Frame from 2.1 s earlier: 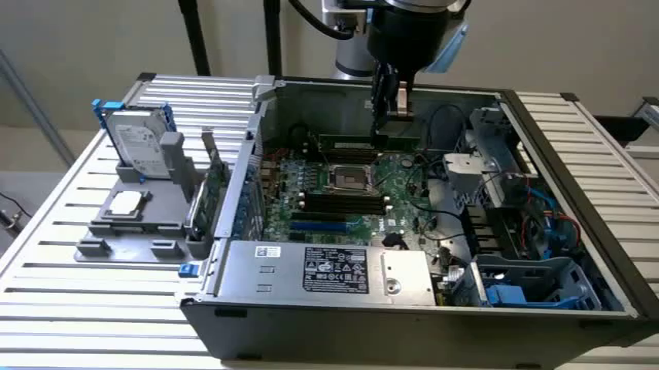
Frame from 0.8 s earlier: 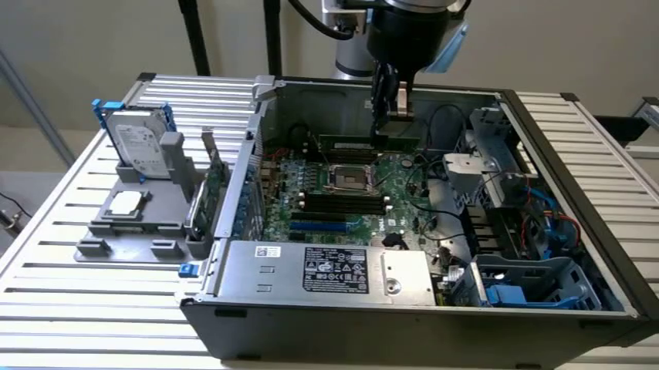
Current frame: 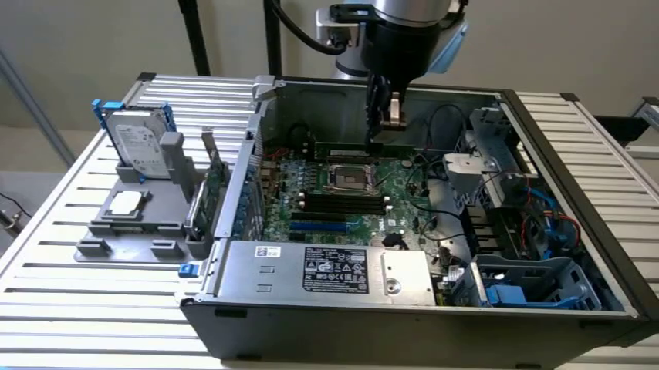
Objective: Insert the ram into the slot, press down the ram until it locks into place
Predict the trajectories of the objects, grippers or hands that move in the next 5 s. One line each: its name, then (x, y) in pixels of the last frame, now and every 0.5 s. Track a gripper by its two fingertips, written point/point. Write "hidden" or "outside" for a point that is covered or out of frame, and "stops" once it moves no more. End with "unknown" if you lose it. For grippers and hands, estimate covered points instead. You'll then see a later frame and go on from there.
green RAM stick: (364, 150) (359, 155) (355, 160) (353, 164) (352, 167) (351, 171) (350, 174) (350, 178) (349, 183) (348, 187) (348, 192)
gripper: (373, 143)/(373, 144) (368, 148)/(368, 149) (363, 153)/(363, 154) (361, 157)/(361, 158) (360, 160)/(360, 162) (359, 164)/(359, 165) (358, 168)/(358, 170) (357, 173)/(357, 174) (356, 177)/(356, 178) (355, 181)/(355, 183) (354, 187)/(354, 188)

